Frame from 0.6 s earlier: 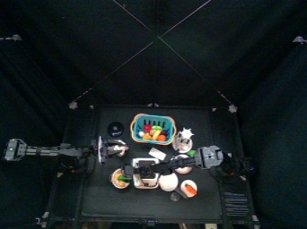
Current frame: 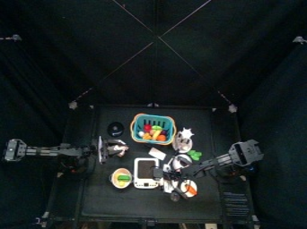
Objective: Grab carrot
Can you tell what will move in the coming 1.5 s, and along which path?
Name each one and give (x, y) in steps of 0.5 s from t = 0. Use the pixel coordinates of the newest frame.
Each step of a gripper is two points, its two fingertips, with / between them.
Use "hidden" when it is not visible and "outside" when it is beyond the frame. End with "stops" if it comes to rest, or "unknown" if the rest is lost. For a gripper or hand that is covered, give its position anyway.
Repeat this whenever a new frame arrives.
right gripper: (160, 185)/(162, 168) (180, 189)/(186, 172) (185, 190)/(193, 176) (185, 190)/(192, 177)

